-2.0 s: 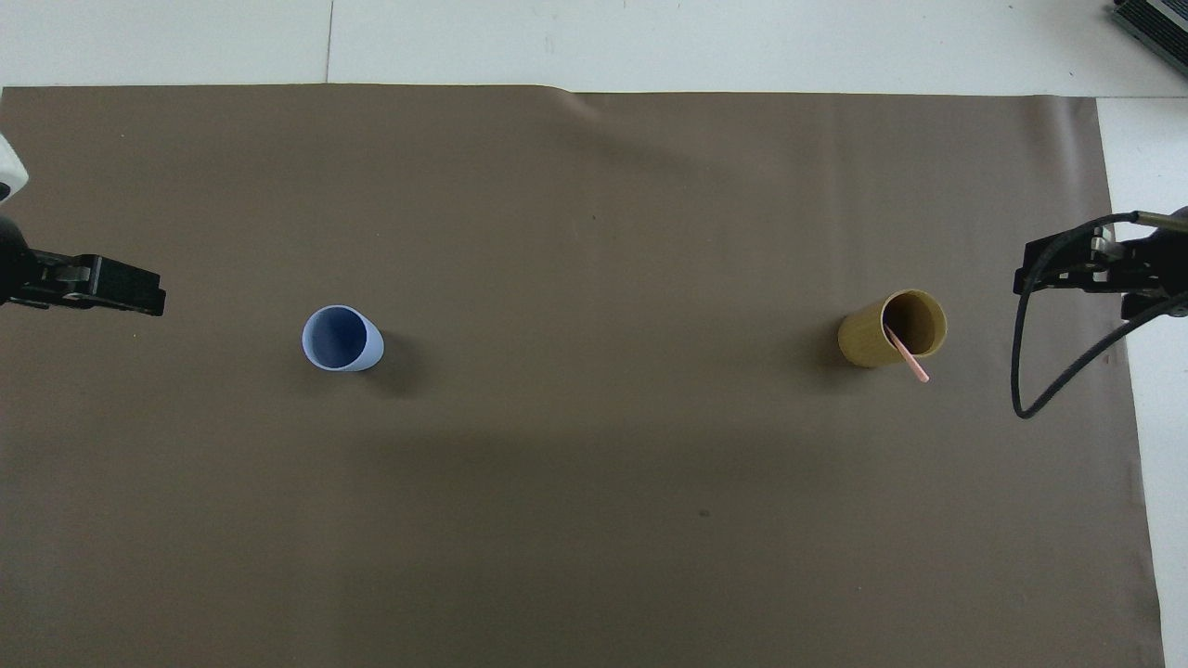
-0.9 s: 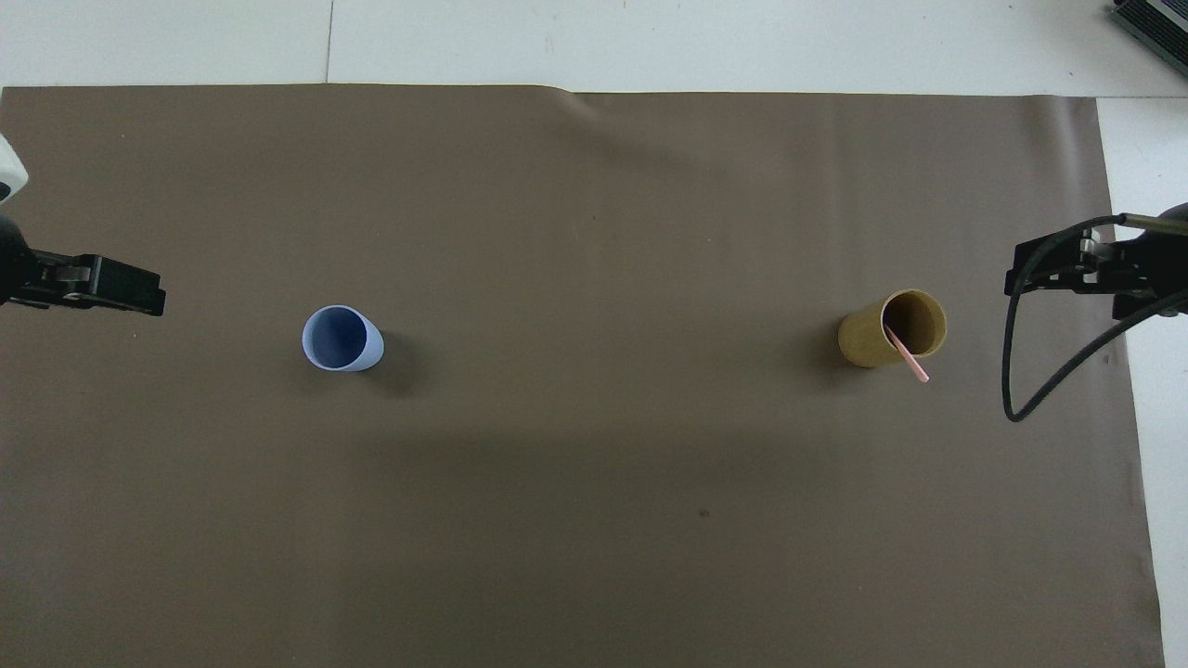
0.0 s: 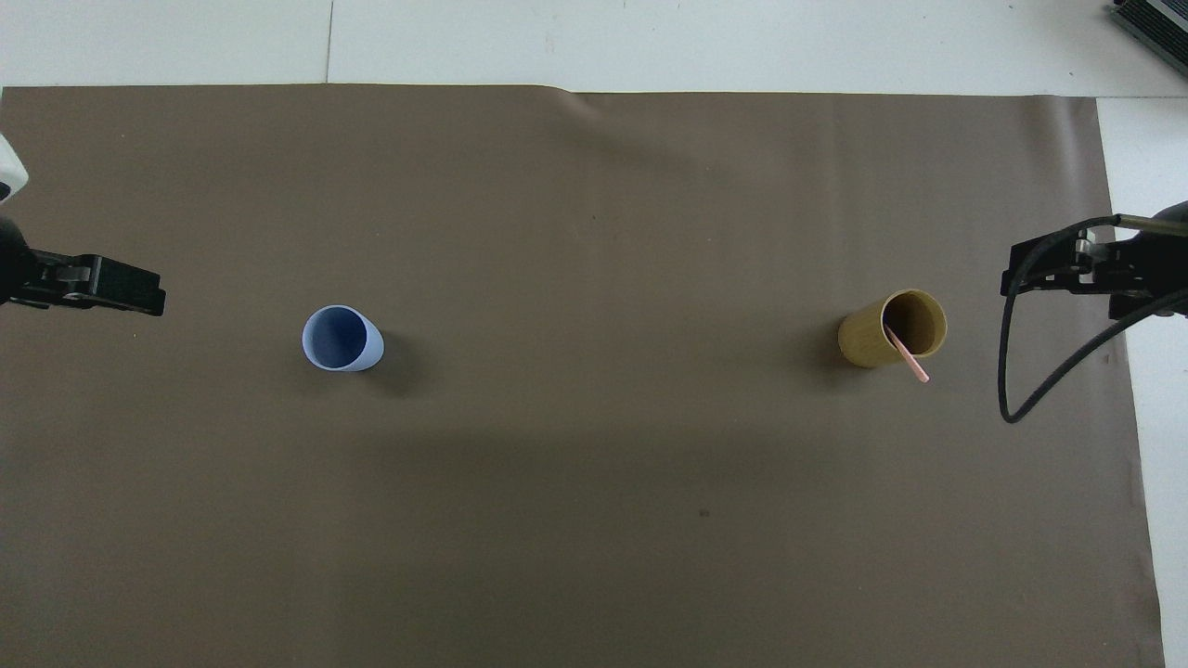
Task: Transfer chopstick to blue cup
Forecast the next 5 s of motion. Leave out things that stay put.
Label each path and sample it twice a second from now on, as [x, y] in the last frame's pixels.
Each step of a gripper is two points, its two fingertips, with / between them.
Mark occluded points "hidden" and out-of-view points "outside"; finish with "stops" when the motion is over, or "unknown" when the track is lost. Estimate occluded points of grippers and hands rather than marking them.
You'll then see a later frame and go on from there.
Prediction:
robot's left gripper: [149, 300]/[41, 294] [149, 300]/[41, 294] [149, 300]/[41, 294] [149, 300]/[41, 294] [149, 300]/[41, 294] [152, 307]/[44, 301] [191, 341]/[93, 336] [235, 357]/[149, 353] [287, 316]/[212, 321] [326, 322]/[255, 328] [320, 330]/[275, 334]
robot's right gripper: [1113, 307]/[1010, 284] [1112, 307]/[1010, 284] [1112, 307]/[1009, 284] [1100, 298]/[998, 277] [1083, 299]/[984, 278] [1068, 312]/[971, 292] [1021, 331]/[933, 319] [982, 346]/[900, 344] [966, 364]/[904, 368] [961, 366]/[906, 372] [957, 369]/[904, 374]

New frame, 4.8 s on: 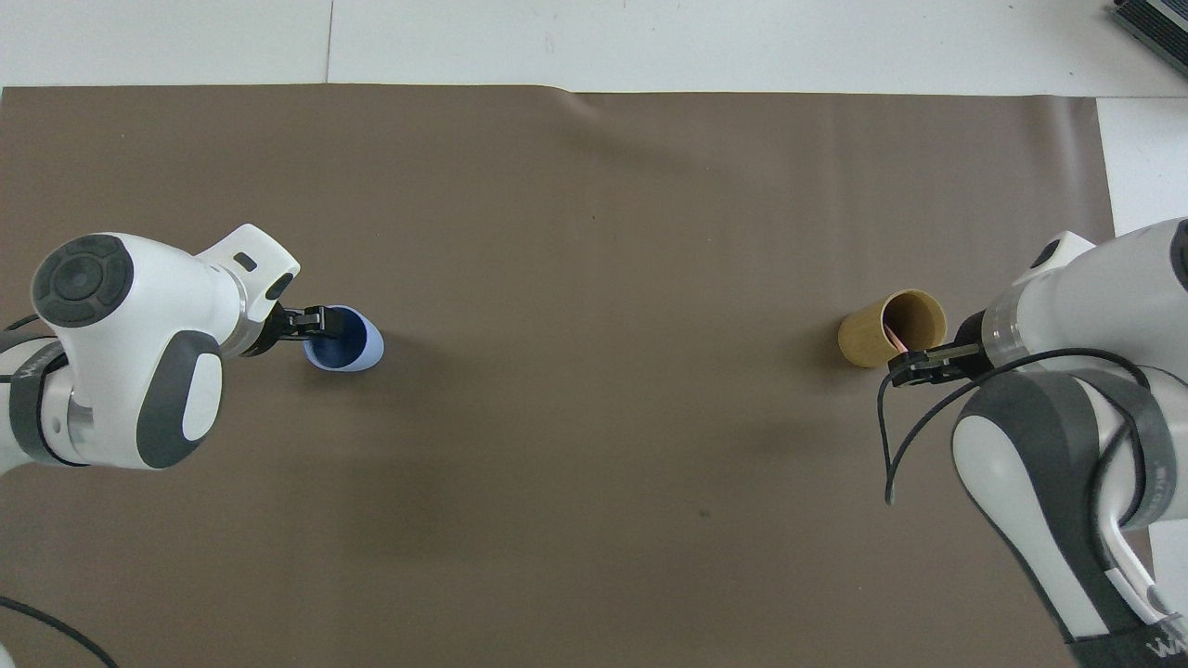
blue cup: [343, 340] [343, 340] [386, 305] [443, 281] [532, 296] [579, 316] [574, 315] stops
pink chopstick: [902, 353] [902, 353] [895, 348] [892, 342] [909, 328] [941, 317] [957, 315] [963, 325] [941, 340] [879, 343] [788, 343]
robot's left gripper: [326, 326]/[262, 332] [316, 333]/[312, 334] [337, 291]/[333, 291] [458, 278]/[455, 278] [527, 291]/[523, 291] [547, 313]/[544, 313] [543, 313]/[540, 313] [545, 310]/[538, 311] [573, 290]/[512, 298] [457, 259]/[377, 272] [288, 279]/[198, 279]
robot's right gripper: [958, 368]/[903, 374] [950, 370]/[909, 375] [935, 372]/[927, 372] [938, 363]/[930, 364] [961, 350]/[953, 351] [1001, 349]/[992, 349] [1001, 343]/[993, 344] [1018, 360]/[1009, 360] [992, 369]/[983, 368] [894, 366]/[886, 362] [736, 360]/[729, 354]

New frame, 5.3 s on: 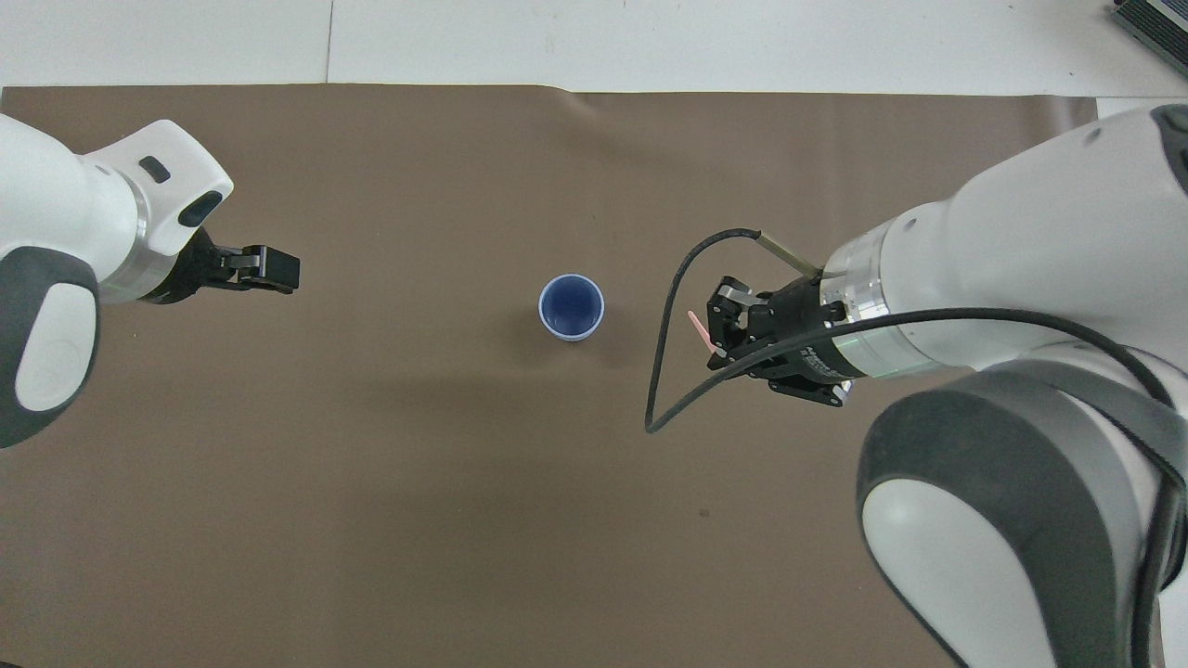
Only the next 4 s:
pink chopstick: [713, 345] [584, 324] [564, 322] [562, 335] stops
robot's left gripper: [207, 302]/[113, 298] [146, 320]/[45, 314] [108, 331]/outside stops
robot's right gripper: [641, 337]/[635, 330] [569, 309]/[564, 302] [574, 319]/[570, 312] [594, 341]/[562, 296] [677, 323]/[612, 266] [861, 305]/[773, 273] [968, 330]/[866, 315] [1062, 325]/[956, 309] [1077, 312]/[971, 293]

